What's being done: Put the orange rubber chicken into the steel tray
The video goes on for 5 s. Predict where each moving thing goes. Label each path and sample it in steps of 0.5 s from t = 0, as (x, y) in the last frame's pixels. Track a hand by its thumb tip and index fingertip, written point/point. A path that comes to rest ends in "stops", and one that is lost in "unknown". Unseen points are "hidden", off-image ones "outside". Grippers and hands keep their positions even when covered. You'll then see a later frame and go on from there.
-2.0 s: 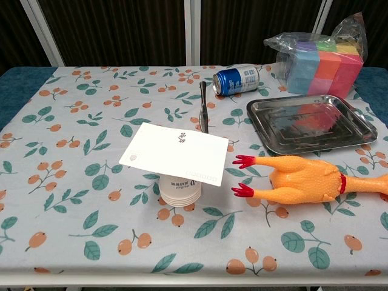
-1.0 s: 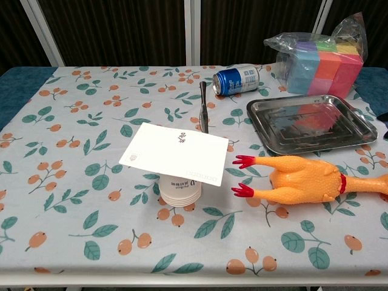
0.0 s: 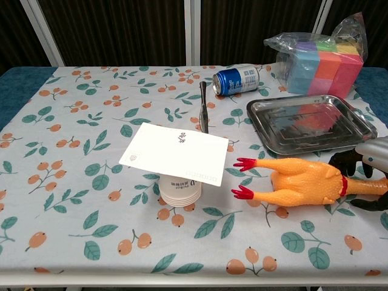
orange rubber chicken: (326, 183) (333, 164) (355, 65) (238, 19) (153, 24) (124, 26) (117, 29) (115, 32) stops
left robot hand: outside outside outside outside (51, 37)/(51, 11) (78, 47)/(77, 10) (94, 48)/(86, 11) (97, 46)/(87, 15) (94, 44)/(85, 14) stops
right robot hand: (350, 202)/(330, 167) (362, 169)/(352, 153) outside (274, 21)/(280, 8) (186, 25)/(194, 9) (157, 27)/(166, 10) (151, 30)/(160, 12) (150, 34)/(159, 16) (152, 37)/(161, 19) stops

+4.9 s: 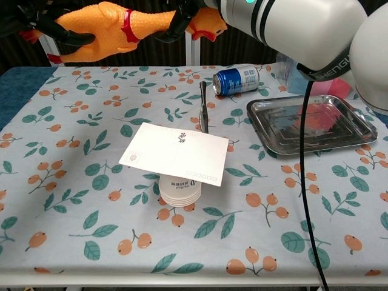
orange rubber chicken: (115, 30) (115, 38) (114, 45) (113, 47) (112, 45) (118, 38) (117, 39) (113, 45) (113, 45) (140, 39) (206, 39)
left robot hand: (94, 38)/(84, 13) (96, 57)/(91, 18) (98, 63)/(95, 23) (100, 60)/(95, 25) (99, 58)/(93, 24) (97, 61)/(94, 17) (97, 58)/(92, 19) (99, 58)/(93, 22) (99, 58)/(93, 21) (88, 55)/(83, 14) (63, 52)/(51, 6)
right robot hand: (155, 36)/(164, 18) (154, 41)/(163, 21) (153, 45)/(162, 25) (152, 47)/(162, 28) (154, 45)/(163, 26) (158, 40)/(167, 22) (159, 42)/(167, 24) (155, 47)/(164, 28) (157, 47)/(167, 26) (185, 40)/(193, 19) (249, 43)/(256, 22)

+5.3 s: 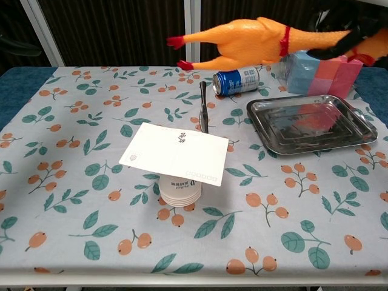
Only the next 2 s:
orange rubber chicken: (268, 43) (321, 84) (315, 107) (314, 116) (314, 120)
left robot hand: (41, 52)/(18, 3) (34, 62)/(27, 9) (34, 64)/(25, 11) (24, 62)/(9, 3) outside
right robot hand: (308, 53)/(315, 30) (353, 99)/(356, 76) (343, 125)/(344, 94) (347, 125)/(336, 71) outside

